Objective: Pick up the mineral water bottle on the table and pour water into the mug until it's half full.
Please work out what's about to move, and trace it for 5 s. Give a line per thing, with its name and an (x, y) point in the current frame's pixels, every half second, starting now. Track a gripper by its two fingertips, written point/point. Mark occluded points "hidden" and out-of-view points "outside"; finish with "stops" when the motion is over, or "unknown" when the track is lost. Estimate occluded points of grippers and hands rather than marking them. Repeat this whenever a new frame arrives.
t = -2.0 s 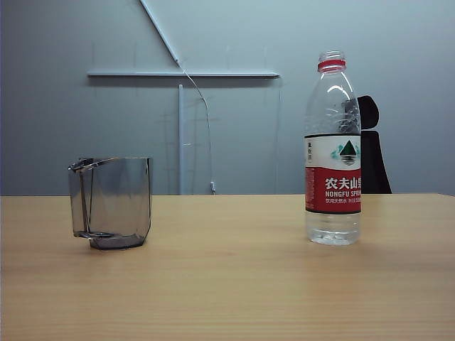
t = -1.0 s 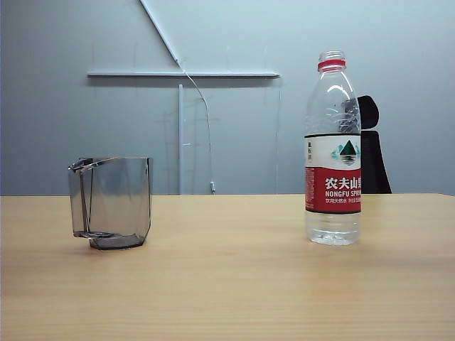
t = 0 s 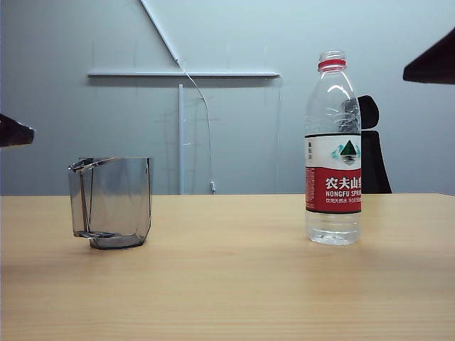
clear water bottle with red label: (333, 151) (333, 151) (333, 151) (333, 151) (335, 150) (315, 132) (278, 119) (230, 130) (210, 139) (206, 147) (208, 147)
robot's left gripper: (34, 137)/(34, 137) (34, 137)/(34, 137) (34, 137)/(34, 137) (34, 137)/(34, 137) (34, 137)/(34, 137) (34, 137)/(34, 137) (2, 135)/(2, 135) outside stops
robot's right gripper: (407, 71)/outside (363, 125)/(435, 133) (335, 152)/(396, 162) (301, 163)/(356, 170) (308, 164)/(355, 170) (310, 164)/(346, 167) (237, 134)/(264, 124) (214, 137)/(234, 118) (210, 159)/(223, 134) (214, 171)/(218, 141) (220, 167)/(220, 136)

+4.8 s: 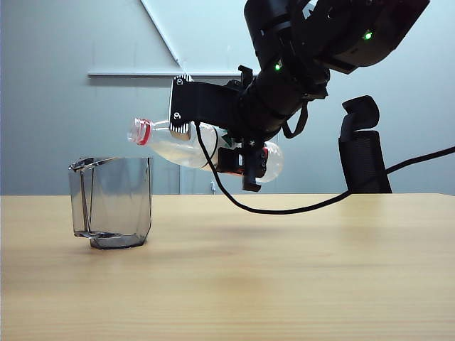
clear water bottle with red label: (207, 148) (211, 144) (214, 141) (215, 138) (215, 136) (215, 136) (215, 135) (214, 133) (206, 132) (206, 117) (223, 95)
robot's right gripper: (219, 170)/(220, 139) (224, 164)/(221, 133) (227, 160)/(223, 129) (229, 157)/(223, 125) (228, 154)/(223, 123) (228, 154)/(222, 123) (228, 154)/(222, 122) (228, 152)/(222, 121) (223, 155)/(222, 123) (203, 147)/(220, 122) (207, 105)/(238, 106)

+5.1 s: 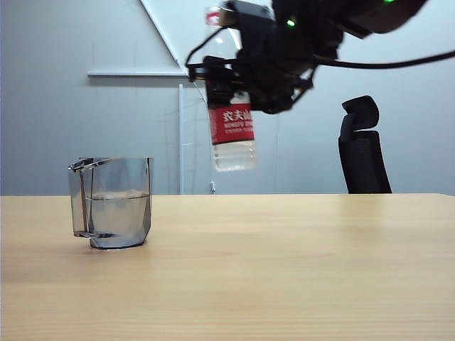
clear water bottle with red label: (227, 91) (282, 127) (320, 150) (332, 141) (339, 147) stops
robot's right gripper: (211, 107)/(242, 110) (267, 143)/(298, 148) (297, 162)/(330, 168) (313, 161)/(349, 167) (314, 164)/(351, 167) (308, 162)/(358, 166) (338, 136)/(399, 146) (352, 110)/(389, 121) (406, 91)/(407, 91) (413, 78)/(413, 79) (450, 88)/(450, 88)

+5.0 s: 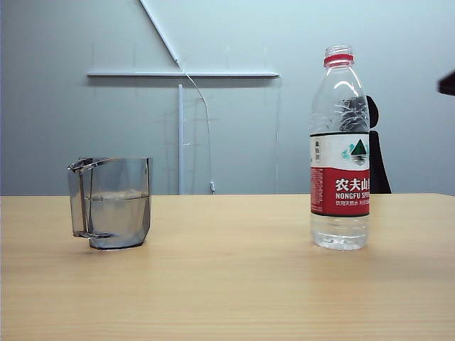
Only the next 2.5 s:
robot's right gripper: (450, 88)/(450, 88) outside outside outside outside unknown

